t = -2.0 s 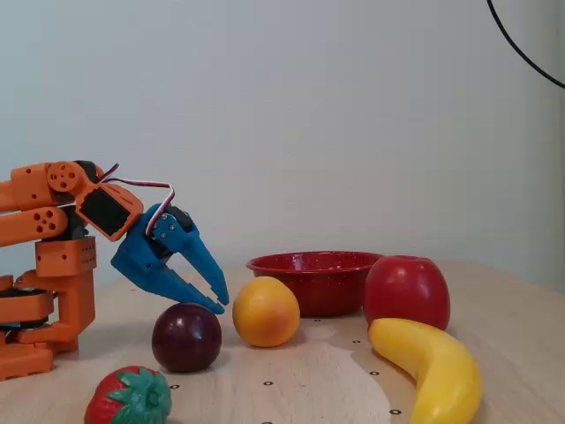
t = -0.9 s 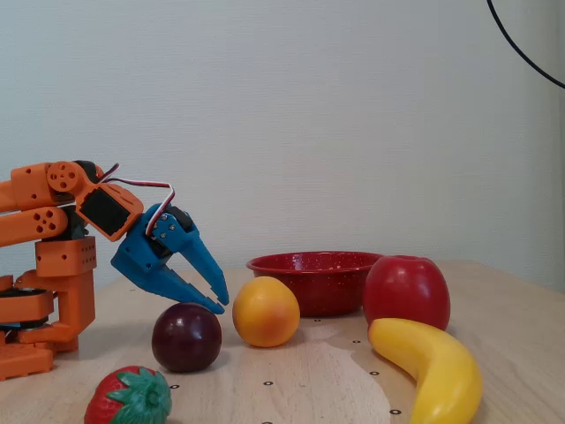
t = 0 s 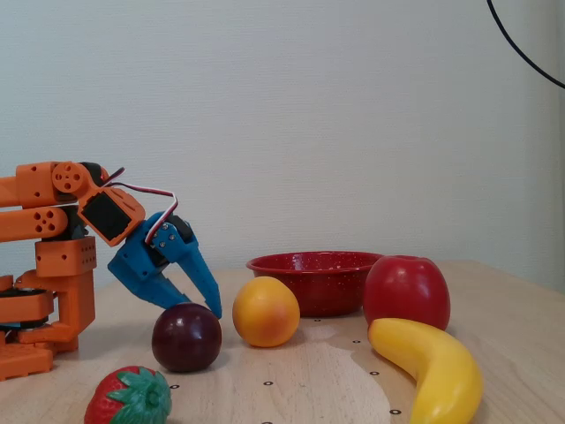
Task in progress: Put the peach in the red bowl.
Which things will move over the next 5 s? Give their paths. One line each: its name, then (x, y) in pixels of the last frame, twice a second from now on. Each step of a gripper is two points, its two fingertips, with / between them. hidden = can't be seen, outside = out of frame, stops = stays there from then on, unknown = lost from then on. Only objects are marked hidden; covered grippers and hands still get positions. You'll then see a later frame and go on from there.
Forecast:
blue gripper: (213, 327)/(219, 317) (210, 287)/(238, 269) (195, 278)/(273, 239) (202, 299)/(300, 252) (222, 321)/(326, 259) (237, 338)/(338, 271) (240, 345)/(341, 278) (242, 345)/(342, 278) (244, 345)/(339, 285) (245, 345)/(330, 300) (249, 345)/(324, 309)

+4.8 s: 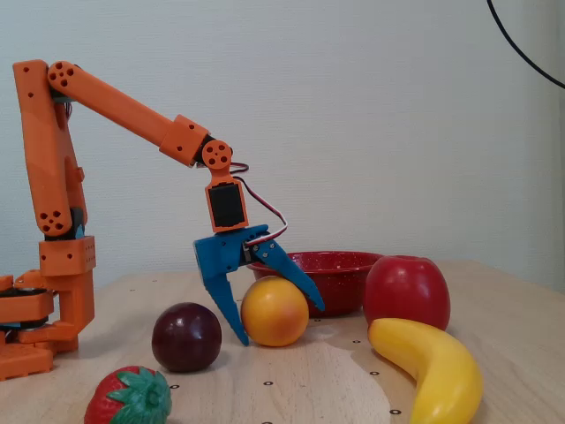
yellow-orange peach: (275, 311) (280, 311) (282, 312) (278, 300) (280, 246) (284, 177) (289, 178) (313, 234) (337, 266) (316, 277) (305, 279)
blue gripper: (246, 344)/(322, 310) (252, 345)/(325, 308) (255, 346)/(327, 308) (248, 331)/(324, 301) (250, 275)/(326, 249) (261, 208)/(325, 173) (271, 207)/(321, 173) (294, 257)/(342, 234) (301, 271)/(353, 240) (302, 223)/(338, 198) (278, 207)/(293, 196)

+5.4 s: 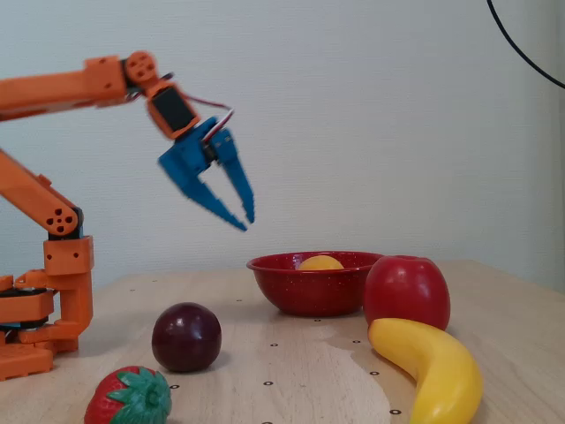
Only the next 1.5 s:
yellow-orange peach: (320, 280) (310, 281) (306, 281) (303, 281)
blue gripper: (245, 230)/(252, 222) (223, 295)/(228, 286) (224, 300)/(229, 291) (225, 305)/(229, 297)

